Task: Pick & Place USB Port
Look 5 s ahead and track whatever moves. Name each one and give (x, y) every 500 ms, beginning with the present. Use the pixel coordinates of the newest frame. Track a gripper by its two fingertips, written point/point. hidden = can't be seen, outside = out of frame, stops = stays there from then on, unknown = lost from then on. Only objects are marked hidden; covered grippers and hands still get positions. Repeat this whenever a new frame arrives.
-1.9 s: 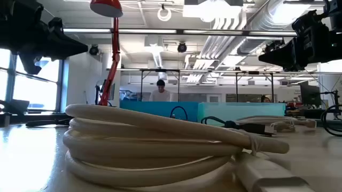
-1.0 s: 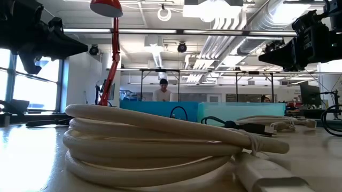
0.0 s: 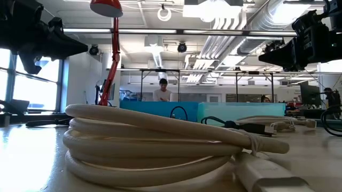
coiled white USB cable: (275, 123) (275, 123) (275, 123) (275, 123) (275, 123) (275, 123) (275, 123) (275, 123) (274, 123) (282, 121) (285, 106)
robot's left gripper: (88, 48)/(88, 48) (88, 48)/(88, 48) (88, 48)/(88, 48) (88, 48)/(88, 48) (83, 43)/(83, 43) (83, 42)/(83, 42) (88, 46)/(87, 47) (88, 46)/(87, 49) (88, 45)/(86, 48) (88, 45)/(86, 47) (88, 43)/(87, 44)
robot's right gripper: (258, 59)/(258, 59) (258, 59)/(258, 59) (260, 52)/(260, 52) (260, 49)/(259, 50) (253, 48)/(251, 50) (254, 48)/(252, 50) (275, 80)/(272, 82) (286, 113)/(280, 112) (289, 136)/(282, 132) (281, 131)/(280, 130) (278, 106)/(276, 106)

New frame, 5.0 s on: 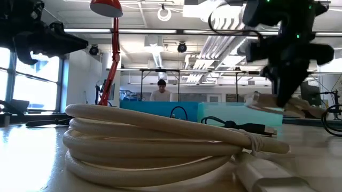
coiled white USB cable: (285, 106) (247, 61) (221, 34) (205, 16) (204, 15) (205, 16) (207, 17) (208, 19) (198, 28) (177, 39) (156, 52)
robot's left gripper: (88, 43)/(87, 44) (90, 33)/(87, 34) (91, 15)/(84, 13) outside/(120, 3) outside/(162, 2) outside outside/(178, 3) outside/(193, 4) (193, 17)/(192, 19) (157, 26)/(157, 27) (153, 49)/(153, 50)
robot's right gripper: (278, 106)/(276, 106) (245, 58)/(244, 59) (223, 10)/(220, 13) outside outside outside outside outside outside/(210, 3) (218, 5)/(215, 14) (227, 14)/(225, 21)

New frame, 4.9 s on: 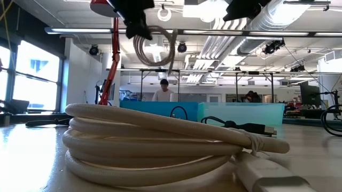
coiled white USB cable: (156, 47) (160, 75) (160, 89) (157, 95) (154, 100) hidden hidden hidden hidden hidden hidden
looped black USB cable: (335, 121) (335, 121) (335, 121) (335, 121) (335, 121) (335, 121) (335, 121) (335, 121) (335, 121) (334, 121) (324, 107)
robot's left gripper: (152, 42)/(152, 43) (160, 72)/(160, 72) (156, 90)/(156, 91) (156, 92)/(154, 92) (158, 88)/(156, 91) (154, 82)/(151, 85) (143, 53)/(134, 52) (139, 24)/(127, 24) outside outside (120, 20)/(109, 30)
robot's right gripper: (226, 12)/(224, 19) (230, 17)/(227, 24) (233, 22)/(230, 28) (233, 23)/(230, 29) (236, 26)/(233, 31) (238, 30)/(235, 35) (277, 48)/(271, 55) (321, 53)/(316, 60) outside outside (336, 126)/(336, 126)

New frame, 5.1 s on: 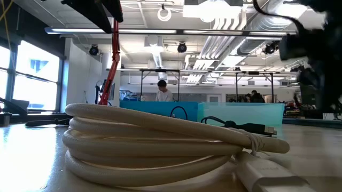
looped black USB cable: (322, 103) (248, 16) (239, 61) (234, 84) hidden hidden hidden hidden hidden hidden hidden
robot's left gripper: (120, 22)/(110, 32) (119, 19)/(107, 31) (123, 15)/(113, 28) (118, 21)/(106, 32) (114, 25)/(100, 35) (116, 26)/(103, 34) (130, 26)/(120, 31) (59, 52)/(46, 52) (48, 83)/(44, 85) (54, 99)/(54, 101) (52, 115)/(54, 113)
robot's right gripper: (321, 111)/(321, 111) (235, 14)/(235, 14) (224, 60)/(224, 60) (227, 95)/(227, 95) (222, 94)/(225, 95) (220, 77)/(224, 79) (245, 49)/(249, 54) (294, 47)/(293, 52) (283, 76)/(282, 81) (263, 74)/(261, 80) (257, 69)/(255, 76)

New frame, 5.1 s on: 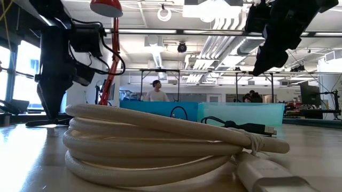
bundled black USB cable: (51, 123) (53, 122) (52, 122) (95, 103) (150, 35) (161, 4) (172, 3) (179, 3) hidden (239, 26) hidden
robot's left gripper: (52, 118)/(53, 116) (52, 124)/(52, 124) (53, 124)/(53, 124) (93, 106)/(93, 106) (150, 42)/(149, 41) (163, 1)/(163, 1) outside outside (181, 1)/outside (162, 13)/(159, 12) (139, 39)/(138, 40)
robot's right gripper: (256, 68)/(254, 75) (254, 66)/(251, 73) (255, 62)/(252, 70) (233, 36)/(229, 47) outside outside outside outside outside (222, 17)/(223, 16) (227, 62)/(228, 62)

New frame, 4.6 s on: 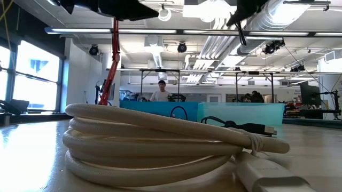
robot's left gripper: (158, 16)/(156, 16) (135, 44)/(135, 45) (122, 60)/(119, 62) (116, 65)/(113, 67) (95, 80)/(90, 79) (95, 99)/(89, 96) (101, 91)/(95, 89) (111, 87)/(106, 85) (116, 83)/(111, 81) (122, 77)/(116, 75) (123, 76)/(117, 73)
robot's right gripper: (227, 26)/(227, 25) (226, 72)/(227, 72) (222, 89)/(227, 87) (206, 49)/(207, 57) (212, 32)/(207, 42) (228, 35)/(219, 45) (334, 47)/(317, 67) outside outside outside outside

